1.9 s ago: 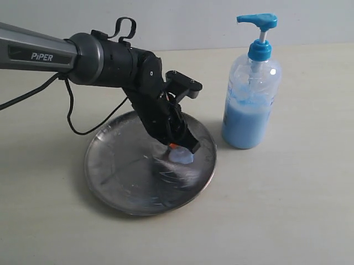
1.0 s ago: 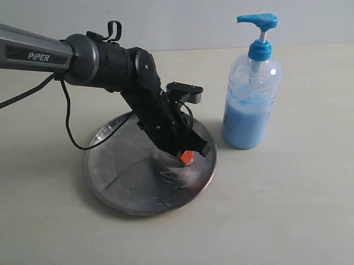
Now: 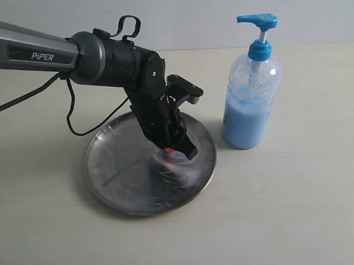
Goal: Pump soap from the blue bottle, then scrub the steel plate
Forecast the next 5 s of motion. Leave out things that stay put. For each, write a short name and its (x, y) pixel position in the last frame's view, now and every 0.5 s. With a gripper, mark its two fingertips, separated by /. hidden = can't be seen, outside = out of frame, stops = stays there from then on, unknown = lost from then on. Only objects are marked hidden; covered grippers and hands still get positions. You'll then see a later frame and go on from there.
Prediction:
robot's left gripper: (173, 157)/(174, 157) (194, 163)/(194, 163) (200, 156)/(200, 156) (175, 154)/(175, 154) (175, 168)/(176, 168) (201, 159)/(201, 160) (172, 157)/(173, 158) (162, 171)/(162, 171) (182, 155)/(182, 155) (203, 163)/(203, 163) (192, 158)/(192, 159)

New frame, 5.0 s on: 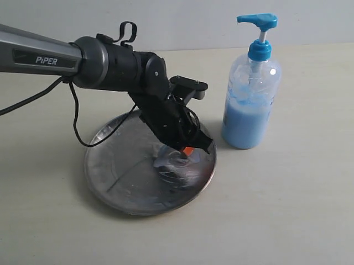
robot's left gripper: (192, 158)/(192, 159) (169, 147)/(170, 147) (164, 157)/(164, 158) (198, 164)/(198, 164) (164, 149)/(164, 149) (164, 96)/(164, 96) (142, 75)/(142, 75) (89, 61)/(90, 61) outside outside outside

